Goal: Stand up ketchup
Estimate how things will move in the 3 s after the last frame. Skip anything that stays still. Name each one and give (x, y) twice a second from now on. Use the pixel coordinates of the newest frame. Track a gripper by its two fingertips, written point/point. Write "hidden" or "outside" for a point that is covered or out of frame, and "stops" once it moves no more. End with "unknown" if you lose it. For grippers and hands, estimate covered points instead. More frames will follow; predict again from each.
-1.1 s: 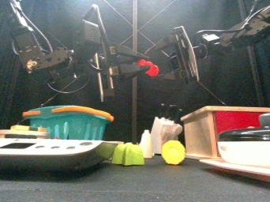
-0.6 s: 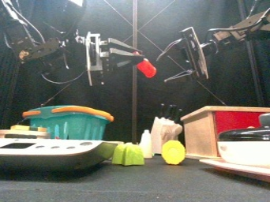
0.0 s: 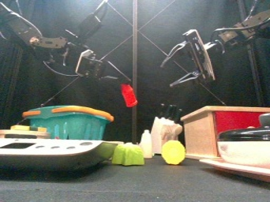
red ketchup bottle: (128, 94) (125, 119) (127, 134) (129, 140) (127, 143) stops
teal basket with orange handles: (68, 128) (68, 128) (68, 128) (66, 128) (63, 127) stops
left gripper: (131, 81)/(129, 84) (131, 107)/(126, 108) (133, 122)/(128, 123) (136, 128)/(130, 129) (135, 133)/(129, 133) (136, 132)/(127, 131) (137, 127)/(126, 127)
right gripper: (161, 67)/(170, 86) (159, 76)/(169, 94) (160, 80)/(170, 98) (162, 83)/(172, 100) stops

